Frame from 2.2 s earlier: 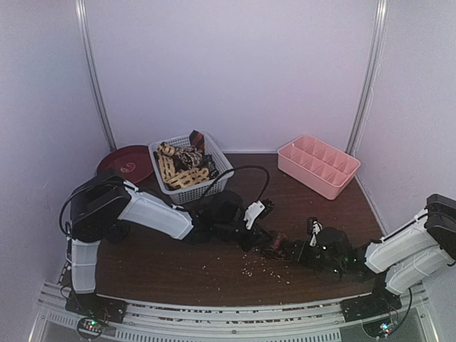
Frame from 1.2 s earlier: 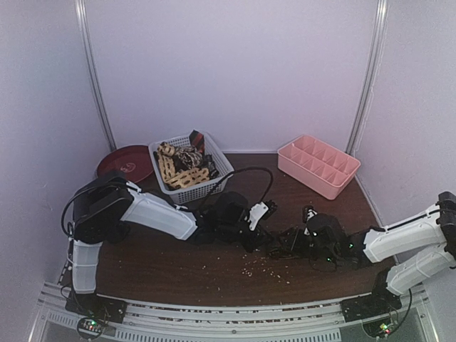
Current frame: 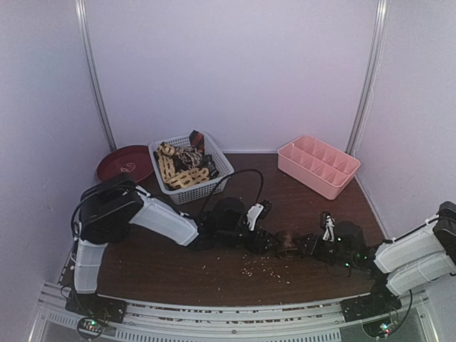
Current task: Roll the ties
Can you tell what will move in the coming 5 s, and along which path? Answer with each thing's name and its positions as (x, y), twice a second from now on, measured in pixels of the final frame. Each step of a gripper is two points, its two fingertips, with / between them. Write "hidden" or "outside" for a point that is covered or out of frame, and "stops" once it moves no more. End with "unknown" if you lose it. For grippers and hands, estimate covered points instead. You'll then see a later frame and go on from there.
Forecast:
dark brown patterned tie: (288, 244) (289, 244) (289, 245) (289, 245) (289, 245) (290, 245) (285, 244) (282, 244) (280, 245) (278, 247) (273, 254)
left gripper: (273, 250)/(279, 242) (277, 251)/(282, 243) (283, 246)/(287, 239) (289, 242)/(291, 237) (291, 242)/(292, 237) (290, 242)/(291, 237) (283, 242)/(284, 237) (282, 242)/(284, 236) (282, 243)/(283, 238) (276, 251)/(279, 242) (272, 260)/(273, 249)
right gripper: (297, 239)/(296, 250) (298, 240)/(296, 251) (298, 240)/(296, 251) (297, 240)/(297, 251) (297, 240)/(299, 250) (300, 242)/(300, 251) (295, 242)/(296, 251) (293, 243)/(293, 253) (290, 244)/(290, 254) (291, 241)/(292, 250) (297, 228)/(300, 236)

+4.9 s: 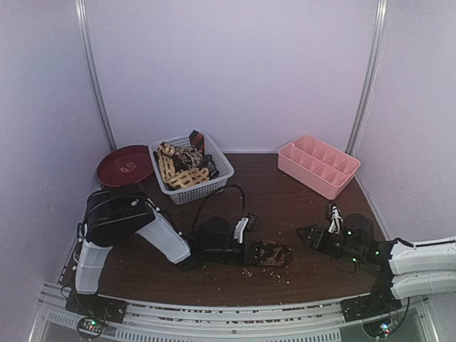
dark brown patterned tie: (274, 254) (273, 252) (268, 251) (262, 250) (260, 251) (259, 254) stops
left gripper: (271, 259)/(274, 249) (274, 260)/(268, 249) (270, 260)/(263, 248) (265, 259)/(257, 248) (263, 259)/(255, 248) stops
right gripper: (296, 229)/(300, 237) (297, 227)/(301, 235) (279, 232)/(282, 241) (260, 237)/(263, 247) (255, 231)/(259, 243) (252, 235)/(269, 247) (261, 234)/(273, 251) (254, 242)/(269, 258) (249, 246)/(266, 260) stops

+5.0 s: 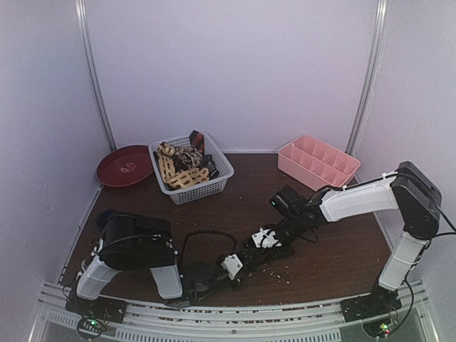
dark brown patterned tie: (259, 254) (257, 252) (267, 230) (284, 203) (308, 176) (322, 163) (321, 163) (323, 169) (327, 176) stops
left gripper: (262, 262)/(253, 250) (252, 266)/(237, 249) (254, 261)/(240, 250) (258, 253)/(247, 257) (261, 254)/(253, 267) (263, 260)/(256, 272) (266, 263)/(258, 274) (268, 264)/(260, 275) stops
right gripper: (249, 248)/(264, 261) (249, 247)/(260, 259) (260, 227)/(270, 238) (277, 202)/(284, 212) (304, 176)/(310, 186) (318, 163)/(325, 173) (317, 163)/(323, 172) (318, 169)/(325, 177) (322, 176)/(330, 184) stops

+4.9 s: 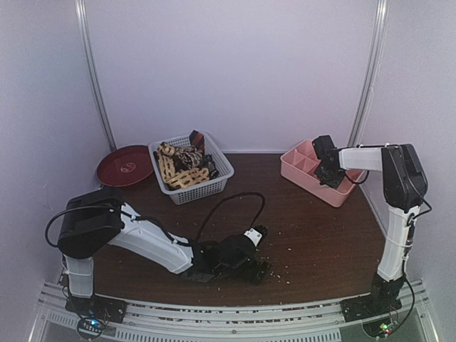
dark brown patterned tie: (327, 177) (328, 177) (329, 177) (329, 178) (330, 178) (331, 179) (331, 180) (332, 180) stops
right gripper: (322, 177)/(330, 184) (323, 177)/(331, 184) (324, 177)/(331, 185) (324, 178)/(332, 185) (325, 179)/(333, 186) (326, 179)/(333, 186) (326, 180)/(334, 187) (327, 180)/(335, 187) (328, 181)/(336, 188) stops

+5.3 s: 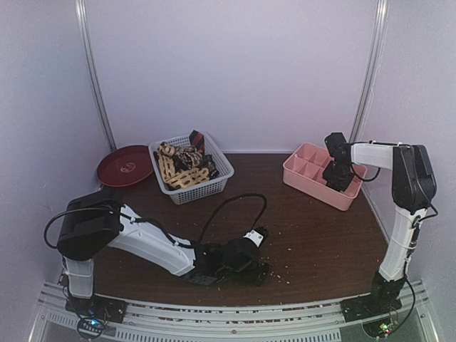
left gripper: (270, 266)/(261, 280) (270, 266)/(261, 280) (270, 265)/(261, 280) (269, 265)/(261, 280) (269, 266)/(261, 280) (269, 266)/(260, 280) (268, 265)/(260, 280) (268, 265)/(260, 279) (269, 263)/(261, 278) (267, 253)/(259, 268) (259, 219)/(250, 240)
right gripper: (331, 182)/(339, 190) (331, 183)/(340, 191) (330, 182)/(342, 191) (329, 180)/(345, 189) (329, 178)/(350, 188) (331, 173)/(352, 183) (334, 170)/(353, 179) (336, 174)/(353, 181) (335, 178)/(352, 184) (336, 177)/(351, 185) (339, 173)/(349, 183)

